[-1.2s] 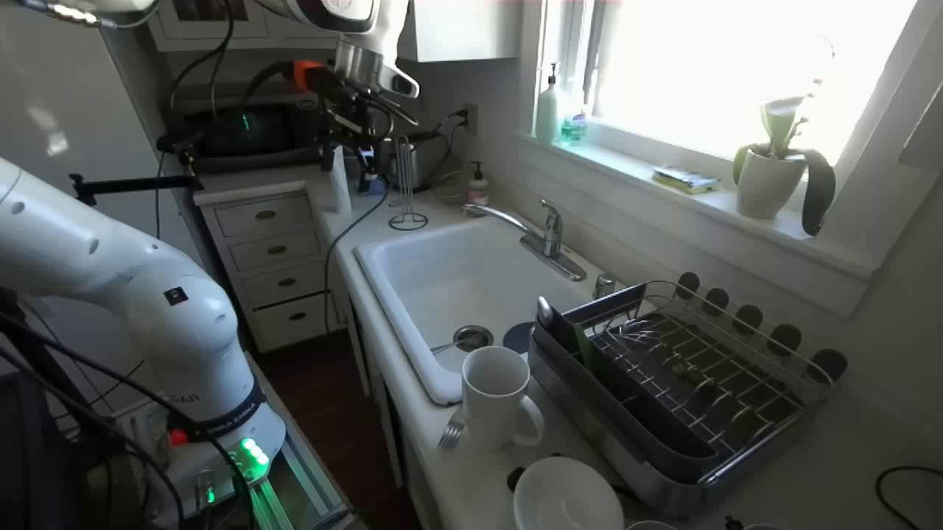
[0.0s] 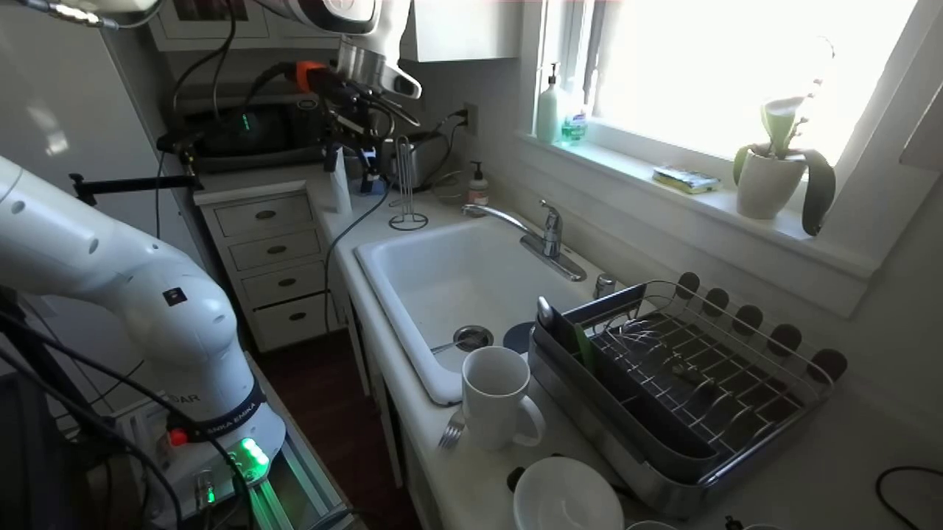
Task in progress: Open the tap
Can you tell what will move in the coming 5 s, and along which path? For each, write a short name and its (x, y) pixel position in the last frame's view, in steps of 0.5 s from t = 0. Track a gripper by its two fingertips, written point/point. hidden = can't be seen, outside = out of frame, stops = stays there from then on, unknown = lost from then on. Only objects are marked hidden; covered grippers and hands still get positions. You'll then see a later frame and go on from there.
gripper: (367, 193)/(334, 174) (423, 218)/(402, 197) (491, 210)/(478, 185) (529, 210)/(520, 184) (529, 211)/(522, 185) (536, 221)/(532, 195) (543, 213)/(542, 198) (546, 209)/(546, 198) (551, 203)/(552, 197) (548, 203)/(550, 190) (534, 201)/(529, 174)

